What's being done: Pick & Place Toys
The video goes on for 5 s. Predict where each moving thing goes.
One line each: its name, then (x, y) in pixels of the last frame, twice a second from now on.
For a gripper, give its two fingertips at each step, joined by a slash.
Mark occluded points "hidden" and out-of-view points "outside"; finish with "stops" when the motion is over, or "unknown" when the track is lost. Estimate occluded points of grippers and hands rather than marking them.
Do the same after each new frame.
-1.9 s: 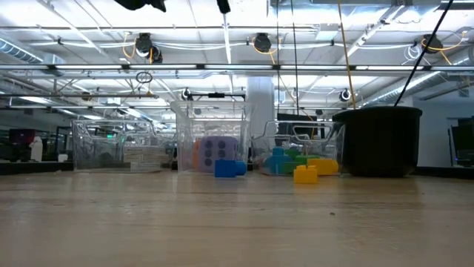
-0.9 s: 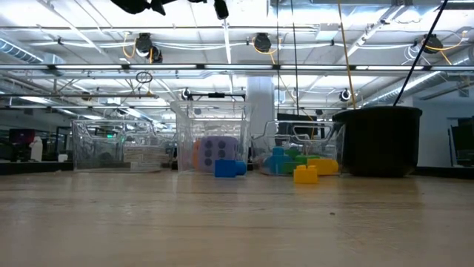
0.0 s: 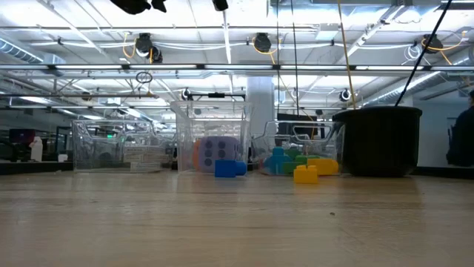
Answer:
small blue toy block: hidden hidden (285, 72) (294, 111) (297, 128) (294, 139) (291, 148) (286, 156) (284, 159) stops
robot's right gripper: outside (281, 3)/(283, 5) (286, 76)/(287, 79) (299, 116)/(300, 119) (296, 128)/(297, 131) (298, 143)/(299, 146) (298, 148)/(299, 151) (291, 135)/(292, 139) (279, 57)/(282, 66) (289, 10)/(292, 30) outside

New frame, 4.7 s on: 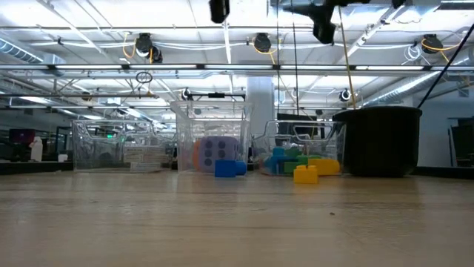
robot's left gripper: outside (228, 14)/outside (204, 99)/(216, 80) (208, 134)/(220, 119) (215, 154)/(228, 140) (222, 156)/(234, 143) (234, 152)/(246, 139) (218, 163)/(232, 151) (213, 163)/(227, 152) (218, 157)/(231, 147) (221, 165)/(235, 154)
robot's right gripper: outside/(284, 10) outside (285, 14)/(286, 45) (295, 34)/(296, 64) (306, 50)/(306, 78) (308, 55)/(308, 82) (310, 61)/(310, 87) (310, 61)/(310, 87) (310, 61)/(310, 87) (310, 61)/(311, 87) (314, 68)/(314, 93)

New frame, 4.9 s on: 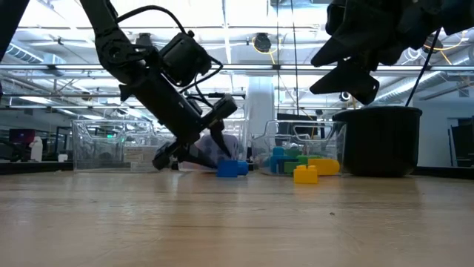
robot's left gripper: (220, 165)/(233, 154) (231, 158)/(234, 155) (252, 143)/(252, 142) (290, 45)/(290, 45) outside outside outside outside outside outside outside
robot's right gripper: (312, 66)/(313, 91) (314, 69)/(314, 94) (314, 69)/(314, 94) outside outside outside outside outside outside outside outside

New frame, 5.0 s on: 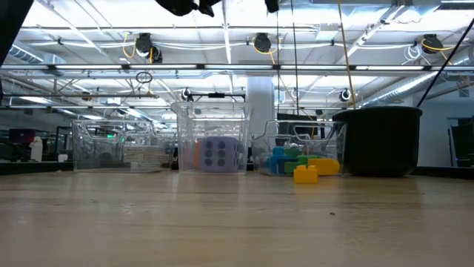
large blue toy block: hidden hidden (306, 91) (303, 127) (302, 142) (300, 153) (298, 161) stops
robot's right gripper: outside (320, 19)/(320, 27) (307, 95)/(308, 99) (304, 128)/(304, 132) (305, 141)/(304, 144) (304, 140)/(303, 143) (300, 91)/(299, 96) (297, 22)/(302, 35) outside/(316, 20) (330, 102)/(318, 109) (303, 154)/(303, 153)

